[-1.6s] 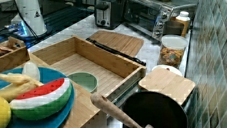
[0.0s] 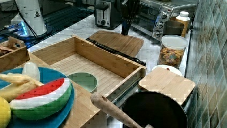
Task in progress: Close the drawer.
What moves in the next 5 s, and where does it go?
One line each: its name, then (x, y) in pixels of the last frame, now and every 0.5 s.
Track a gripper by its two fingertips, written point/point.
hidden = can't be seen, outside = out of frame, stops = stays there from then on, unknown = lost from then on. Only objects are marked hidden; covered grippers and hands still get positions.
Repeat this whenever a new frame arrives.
wooden drawer with black handle: (88, 70) (88, 70) (88, 70) (86, 71) (84, 72) (82, 73) (73, 79) (62, 87) (45, 97) (44, 97) (43, 98)
light green bowl: (82, 85) (82, 85) (82, 85) (79, 86) (77, 87) (74, 88) hidden hidden hidden hidden hidden
black robot gripper: (123, 35)/(126, 35) (124, 42)/(127, 43) (126, 50)/(129, 51) (122, 53)/(125, 53) (119, 55)/(122, 56) (115, 58)/(118, 59) (107, 63)/(110, 64) (96, 70)/(99, 71) (80, 79)/(83, 81) (79, 80)/(82, 81) (78, 80)/(81, 82)

